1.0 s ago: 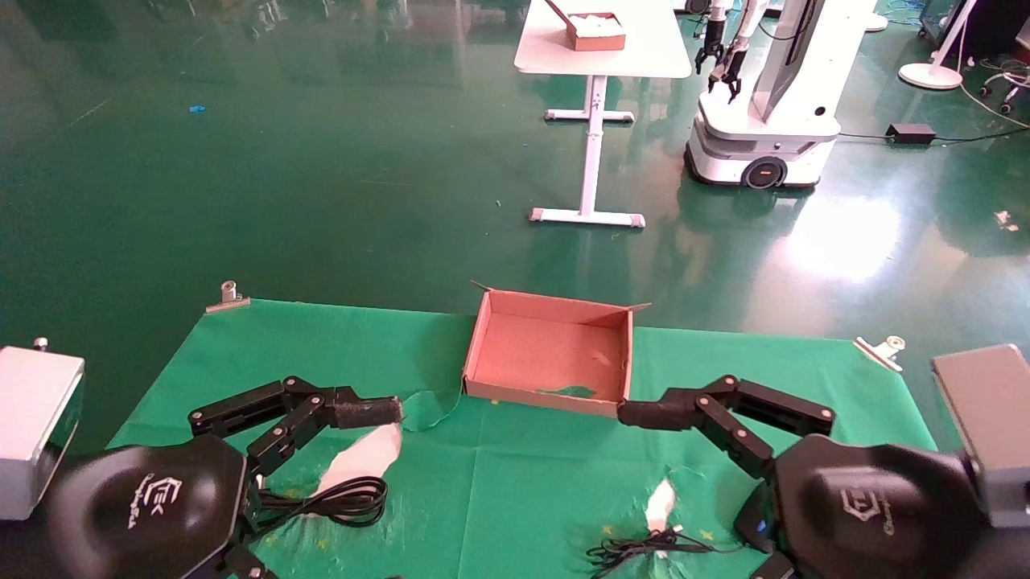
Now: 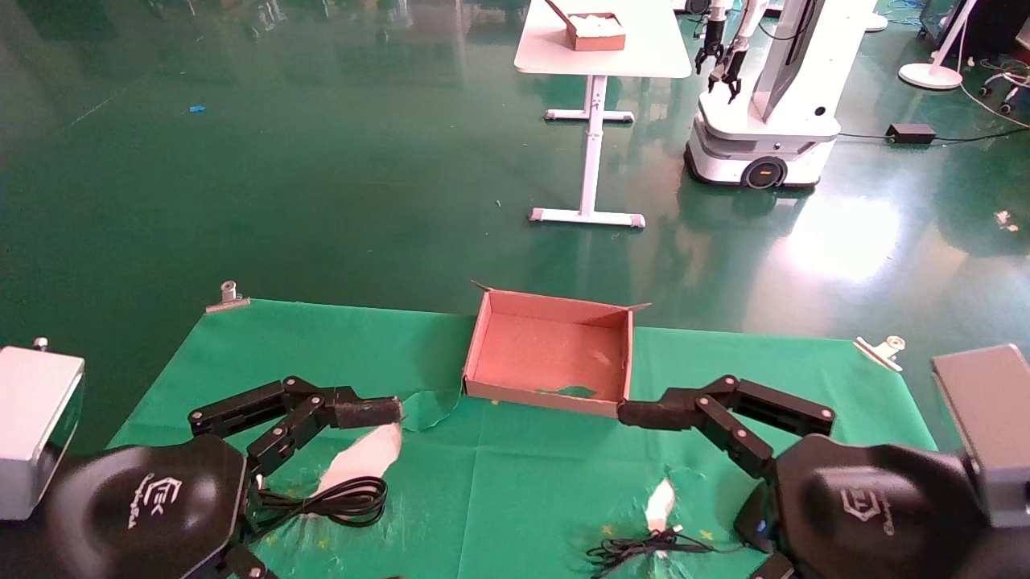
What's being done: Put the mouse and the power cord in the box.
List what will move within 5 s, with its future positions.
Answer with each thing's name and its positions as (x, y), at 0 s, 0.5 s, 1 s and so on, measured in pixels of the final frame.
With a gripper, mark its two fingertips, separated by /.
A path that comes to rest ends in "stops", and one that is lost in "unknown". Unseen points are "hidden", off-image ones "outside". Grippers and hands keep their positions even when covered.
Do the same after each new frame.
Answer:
coiled black power cord: (299, 511) (299, 511) (299, 511) (299, 511) (299, 511) (299, 511) (299, 511) (299, 511) (299, 497) (301, 491) (317, 450)
robot's left gripper: (390, 576)/(388, 435) outside/(381, 512) (342, 559)/(338, 482) (315, 531)/(312, 466) (313, 520)/(309, 459) (313, 520)/(309, 458) (313, 519)/(309, 458) (315, 516)/(311, 463) (317, 504)/(315, 474) (317, 493)/(316, 482) (356, 437)/(355, 428)
robot's right gripper: (629, 558)/(637, 420) outside/(662, 497) outside/(677, 493) outside/(682, 499) outside/(685, 517) (646, 560)/(652, 491) (642, 562)/(648, 495) (641, 558)/(646, 497) (637, 547)/(641, 506) (636, 533)/(637, 518) (653, 472)/(654, 467)

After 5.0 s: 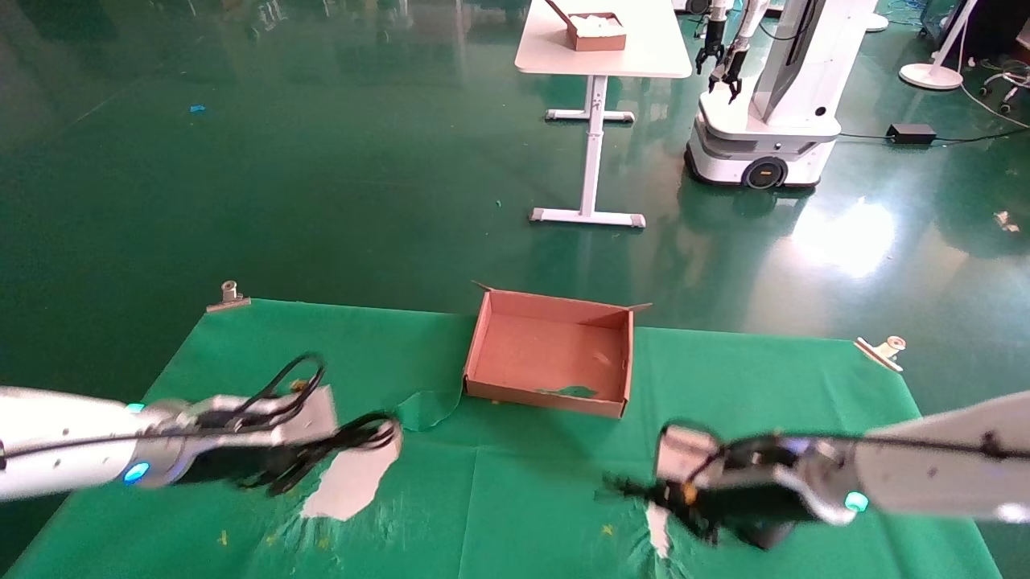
coiled black power cord: (317, 450) (395, 426) (474, 401) (552, 376) stops
black wired mouse: (769, 516) (748, 461) (727, 405) (706, 349) (693, 396) (598, 371) (554, 354) stops
robot's left gripper: (356, 437)/(355, 428) (510, 334)/(510, 325) (535, 338)/(536, 330) (522, 332)/(523, 316) (386, 310)/(381, 274) (338, 332)/(332, 282) (337, 334)/(329, 281) (345, 348)/(336, 295) (398, 412)/(378, 360) (445, 437)/(417, 385) (453, 450)/(427, 381)
robot's right gripper: (653, 472)/(654, 467) (746, 334)/(748, 330) (773, 307)/(775, 302) (738, 291)/(740, 286) (655, 281)/(657, 276) (551, 292)/(552, 287) (556, 310)/(557, 304) (553, 330)/(558, 312) (547, 375)/(566, 335) (552, 406)/(582, 346) (579, 453)/(605, 367)

